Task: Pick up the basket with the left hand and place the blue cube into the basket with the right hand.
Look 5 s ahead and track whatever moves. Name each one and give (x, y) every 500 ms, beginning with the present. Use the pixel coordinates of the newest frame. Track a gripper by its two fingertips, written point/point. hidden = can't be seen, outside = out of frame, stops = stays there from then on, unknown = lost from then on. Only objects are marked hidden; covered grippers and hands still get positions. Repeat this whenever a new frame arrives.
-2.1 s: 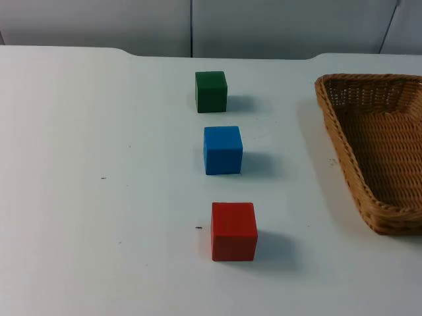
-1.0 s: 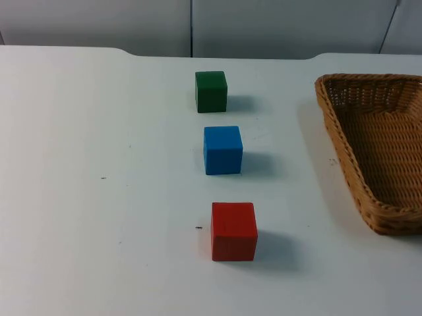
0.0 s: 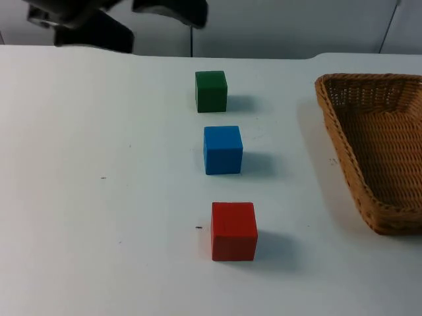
wicker basket: (405, 153) (405, 153) (405, 153) (405, 153) (405, 153) (405, 153) (421, 155) (421, 113) (411, 65) (330, 47) (196, 71)
robot's left gripper: (139, 45)/(196, 27) (241, 100)/(296, 89) (295, 142)/(351, 134) (315, 164)/(371, 159) (332, 169)/(392, 166) (341, 186)/(396, 182) (366, 188)/(373, 187) (367, 149)/(375, 147) (351, 100)/(360, 99) (240, 88)/(248, 86) (92, 101)/(99, 98)

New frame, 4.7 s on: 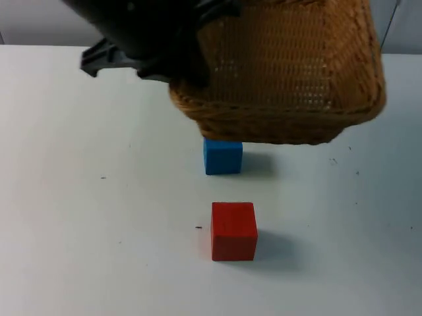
wicker basket: (280, 41) (140, 91) (78, 128) (74, 136) (71, 144) (68, 150) (68, 149) (70, 148) (72, 145) (73, 143) (73, 142)
robot's left gripper: (190, 81)/(197, 78) (45, 125)/(53, 123) outside outside outside outside outside outside outside stops
robot's right gripper: outside outside outside outside outside (286, 6)/outside (245, 120)/(285, 93) (207, 139)/(244, 115) (203, 156)/(239, 134) (195, 147)/(239, 136) (194, 148)/(241, 145)

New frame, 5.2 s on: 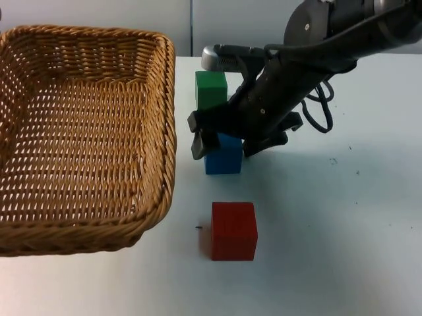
wicker basket: (73, 142) (73, 142) (74, 144) (74, 143) (75, 142) (76, 143) (76, 143) (75, 138) (74, 132) (75, 145) (76, 166)
blue cube: (223, 150) (226, 146) (264, 61) (181, 24) (123, 21) (106, 67) (88, 113) (82, 113) (77, 106) (77, 122) (79, 148)
robot's right gripper: (201, 155)/(237, 153) (206, 153)/(232, 152) (241, 59)/(271, 54) outside (72, 47)/(111, 30) (48, 104)/(84, 84) (54, 131)/(88, 109) (46, 117)/(95, 86) outside outside outside

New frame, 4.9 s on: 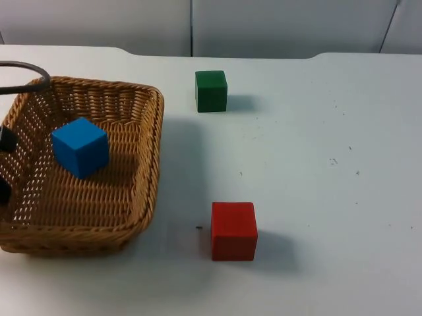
robot's left gripper: outside outside outside/(14, 197) outside/(2, 139) outside outside outside outside outside outside outside

